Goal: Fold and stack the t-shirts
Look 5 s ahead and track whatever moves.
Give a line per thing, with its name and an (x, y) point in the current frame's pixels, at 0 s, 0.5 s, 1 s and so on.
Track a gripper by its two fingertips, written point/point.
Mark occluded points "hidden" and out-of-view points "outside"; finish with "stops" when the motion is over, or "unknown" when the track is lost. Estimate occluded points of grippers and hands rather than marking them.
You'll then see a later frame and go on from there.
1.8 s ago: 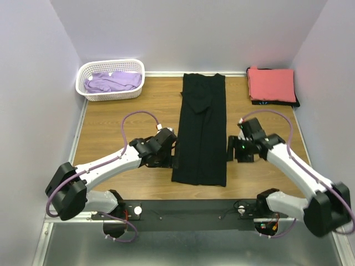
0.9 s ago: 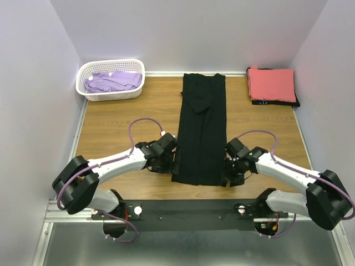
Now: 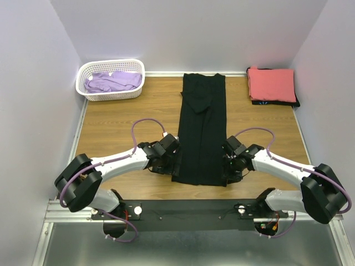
black t-shirt: (202, 130) (202, 130) (202, 130) (202, 130) (202, 132) (203, 132) (204, 119) (204, 115) (204, 112) stops
robot's left gripper: (165, 173)/(179, 175) (168, 177)/(180, 180) (170, 175)/(180, 177) (171, 178)/(179, 180) (175, 181)/(175, 181) (173, 181)/(173, 181) (179, 136)/(179, 136) (179, 121)/(179, 121) (179, 119)/(179, 119) (171, 120)/(181, 120) (182, 117)/(186, 116)
robot's right gripper: (221, 181)/(227, 182) (224, 182)/(224, 182) (224, 182)/(224, 182) (224, 181)/(224, 181) (225, 182)/(225, 182) (226, 182)/(226, 182) (230, 143)/(230, 143) (228, 125)/(228, 125) (227, 120)/(227, 120) (225, 121)/(228, 121) (213, 121)/(214, 121)

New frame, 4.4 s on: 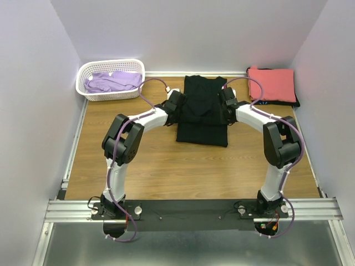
black t-shirt: (204, 112) (204, 112) (204, 112) (202, 113) (198, 118) (196, 120) (196, 120) (196, 120) (197, 119) stops
robot's left gripper: (174, 120)/(181, 119) (175, 117)/(183, 115) (189, 135)/(190, 135) (190, 137)/(190, 137) (186, 147)/(186, 147) (184, 136)/(187, 136) (181, 122)/(183, 122) (172, 118)/(178, 117) (177, 125)/(179, 124) (176, 119)/(178, 118) (179, 124)/(185, 123)
robot's right gripper: (225, 122)/(228, 122) (217, 116)/(220, 116) (208, 130)/(208, 130) (207, 124)/(207, 124) (210, 107)/(210, 107) (211, 108)/(211, 108) (211, 121)/(211, 121) (210, 117)/(210, 117) (210, 122)/(210, 122) (215, 119)/(215, 119) (211, 129)/(211, 129)

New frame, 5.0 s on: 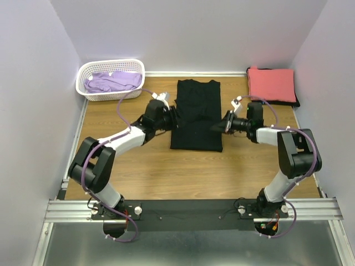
robot's left gripper: (179, 124)/(185, 123) (177, 145)/(179, 144) (179, 145)/(183, 144) (177, 150)/(180, 150) (174, 149)/(176, 149) (174, 150)/(176, 149) (166, 151)/(173, 150) (159, 145)/(176, 143) (157, 148)/(174, 146) stops
robot's right gripper: (211, 129)/(211, 129) (216, 148)/(216, 148) (206, 146)/(206, 146) (193, 153)/(193, 153) (199, 148)/(199, 148) (214, 153)/(214, 153) (222, 147)/(222, 148) (217, 151)/(229, 153) (218, 153)/(227, 154) (217, 153)/(223, 153) (218, 154)/(218, 154)

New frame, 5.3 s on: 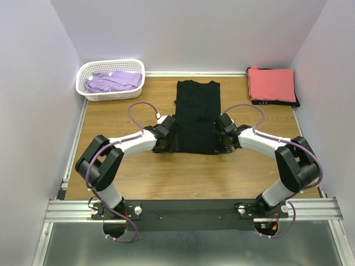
black t-shirt: (197, 119) (197, 119) (197, 119) (197, 119) (197, 119) (191, 145) (189, 148) (187, 136) (182, 133) (183, 131) (185, 129)
robot's left gripper: (162, 150)/(175, 149) (168, 148)/(178, 147) (169, 148)/(179, 148) (169, 149)/(178, 150) (176, 151)/(176, 151) (176, 185)/(176, 185) (181, 184)/(181, 184) (166, 144)/(166, 144) (159, 134)/(159, 134) (161, 127)/(161, 127) (163, 122)/(163, 122)
robot's right gripper: (217, 153)/(217, 153) (217, 153)/(217, 153) (217, 153)/(217, 153) (217, 153)/(217, 153) (218, 153)/(218, 153) (223, 168)/(223, 168) (230, 158)/(230, 158) (208, 119)/(208, 119) (200, 119)/(200, 119) (203, 122)/(203, 122) (208, 114)/(208, 114)

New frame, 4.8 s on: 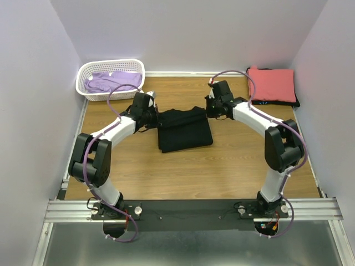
black t-shirt: (185, 130) (185, 128) (186, 127) (186, 126) (186, 126) (186, 126) (186, 126) (187, 121) (188, 118) stops
robot's left gripper: (162, 124)/(162, 124) (164, 124)/(164, 124) (159, 124)/(167, 122) (157, 114)/(169, 113) (160, 127)/(170, 126) (160, 130)/(170, 129) (168, 118)/(170, 118) (166, 109)/(167, 109) (166, 108)/(169, 108) (173, 102)/(178, 101) (171, 127)/(172, 127)
robot's right gripper: (206, 115)/(206, 115) (208, 120)/(208, 120) (208, 120)/(211, 120) (197, 113)/(200, 112) (186, 120)/(187, 119) (203, 95)/(205, 95) (197, 108)/(198, 108) (201, 109)/(201, 109) (205, 108)/(206, 108) (197, 107)/(198, 108) (198, 132)/(199, 133)

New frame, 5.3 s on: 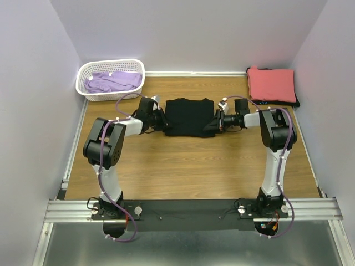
robot's left gripper: (171, 126)/(172, 125) (156, 110)/(167, 106) (145, 118)/(157, 115) (151, 120)/(163, 117) (162, 112)/(172, 110) (175, 100)/(180, 99) (174, 103)/(179, 101) (168, 107)/(177, 103) (165, 123)/(175, 119) (167, 124)/(173, 123) (169, 127)/(169, 127)
robot's right gripper: (204, 129)/(205, 131) (177, 122)/(178, 123) (174, 128)/(175, 130) (181, 115)/(182, 116) (187, 115)/(189, 117) (203, 98)/(204, 100) (207, 103)/(208, 105) (209, 105)/(210, 107) (205, 124)/(207, 126) (206, 126)/(207, 128) (206, 129)/(207, 131)

